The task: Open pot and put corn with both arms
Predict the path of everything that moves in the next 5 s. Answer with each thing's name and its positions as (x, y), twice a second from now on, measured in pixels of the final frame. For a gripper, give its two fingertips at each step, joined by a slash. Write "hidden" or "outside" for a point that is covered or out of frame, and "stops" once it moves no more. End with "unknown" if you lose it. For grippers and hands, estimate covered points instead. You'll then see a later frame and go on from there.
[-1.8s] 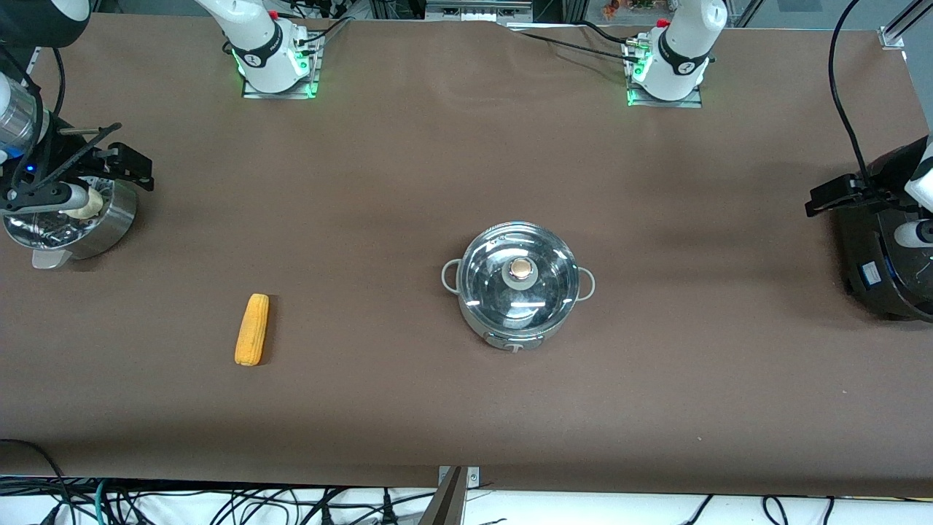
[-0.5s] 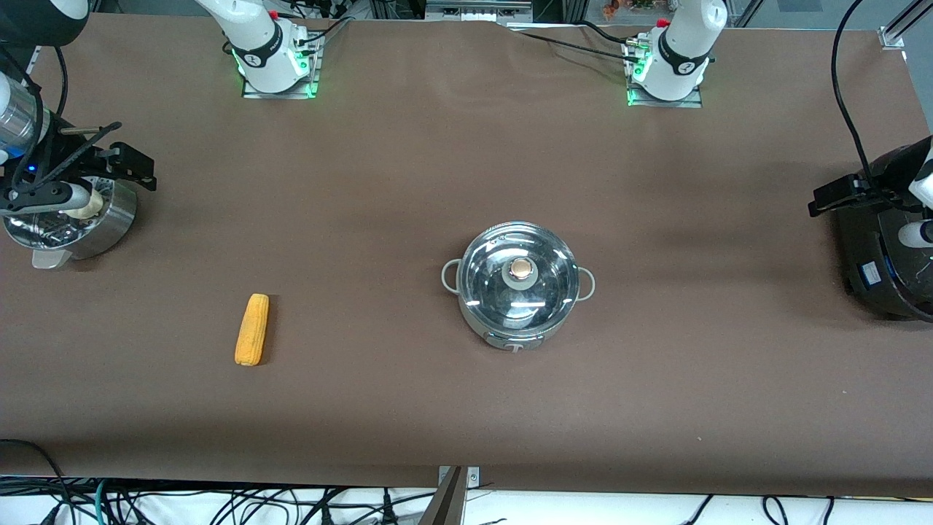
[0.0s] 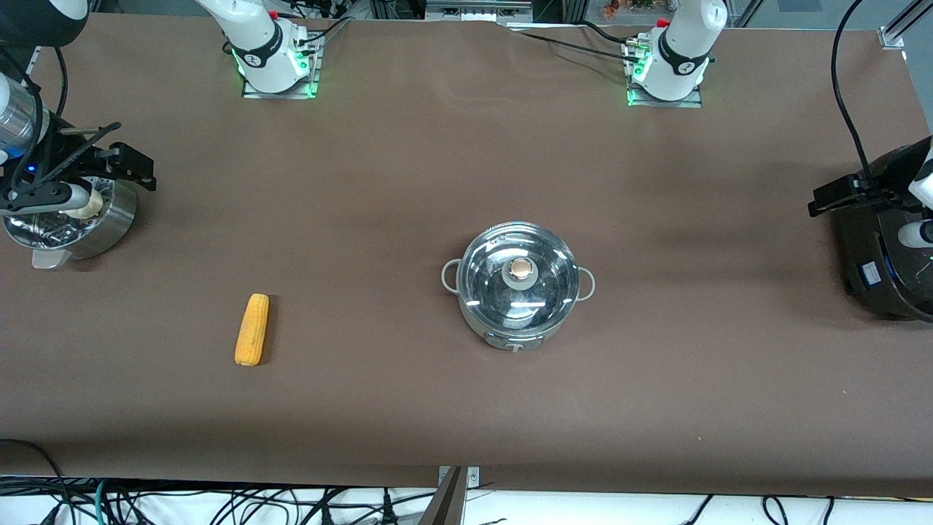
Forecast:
robot's left gripper: (811, 209)/(870, 207) (811, 209)/(870, 207) (811, 209)/(870, 207) (811, 209)/(870, 207) (811, 210)/(869, 207) (807, 212)/(864, 209) (781, 218)/(836, 214) (652, 214)/(702, 208) (549, 236)/(597, 231) (507, 253)/(553, 245) (505, 271)/(545, 264)
robot's right gripper: (92, 190)/(150, 185) (91, 190)/(150, 185) (91, 190)/(149, 186) (87, 192)/(145, 188) (112, 232)/(166, 227) (155, 291)/(203, 286) (202, 317)/(242, 314) (229, 333)/(267, 329) (234, 337)/(271, 333) (247, 338)/(268, 336) (251, 339)/(268, 337)

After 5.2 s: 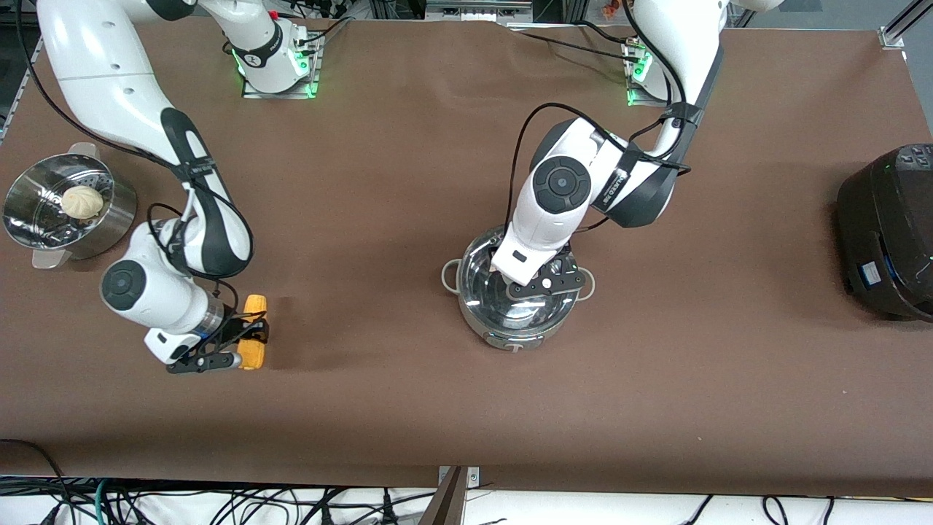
yellow corn cob: (252, 332) (206, 307) (181, 285) (190, 268) (267, 263) (349, 258) (415, 260) (470, 267) (519, 273) (523, 277) (531, 285)
glass pot lid with knob: (519, 276) (519, 276) (520, 276) (523, 278) (605, 287) (692, 295) (726, 298) (722, 295) stops
robot's left gripper: (502, 269)/(540, 263) (504, 271)/(538, 266) (507, 272)/(531, 269) (513, 275)/(536, 271) (562, 268)/(587, 261) (690, 301)/(715, 298) (740, 299)/(762, 299) (726, 290)/(747, 289) (717, 286)/(738, 286) (726, 284)/(763, 282) (767, 257)/(809, 256)
robot's right gripper: (245, 340)/(263, 338) (203, 321)/(219, 319) (155, 287)/(174, 284) (185, 278)/(204, 275) (226, 274)/(245, 272) (329, 268)/(348, 267) (465, 281)/(482, 282) (503, 286)/(519, 285) (514, 282)/(529, 281) (516, 284)/(533, 283) (507, 284)/(545, 282)

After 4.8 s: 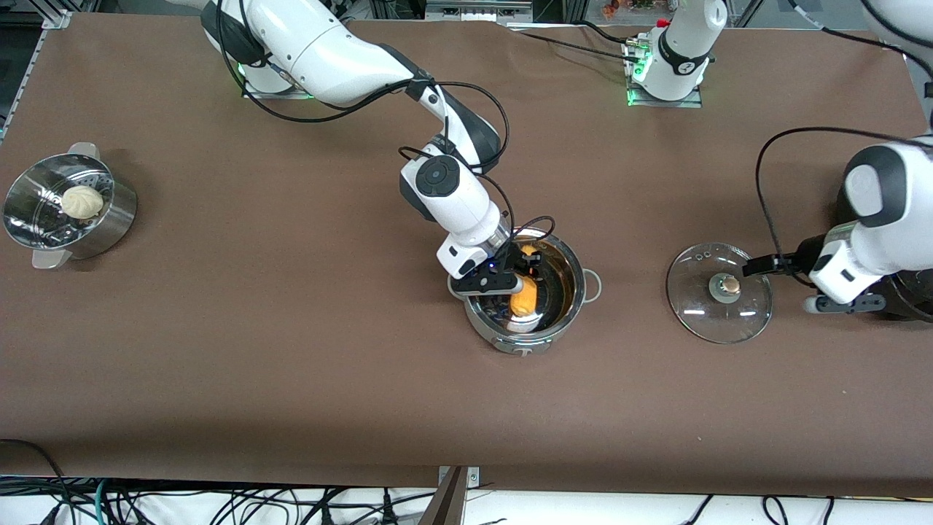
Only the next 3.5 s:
yellow corn cob: (525, 281) (543, 293) stops
robot's left gripper: (748, 271)/(787, 269) (809, 235)/(855, 233) (830, 219)/(879, 217) (804, 224)/(860, 221) (810, 223)/(866, 220) (864, 183)/(929, 179) (856, 188)/(919, 185) (852, 186)/(916, 183)
robot's right gripper: (510, 285)/(539, 284) (492, 278)/(535, 274) (301, 266)/(354, 259) (158, 248)/(211, 244) (94, 247)/(155, 244) (53, 180)/(122, 179) (85, 174)/(149, 172) (99, 176)/(160, 173)

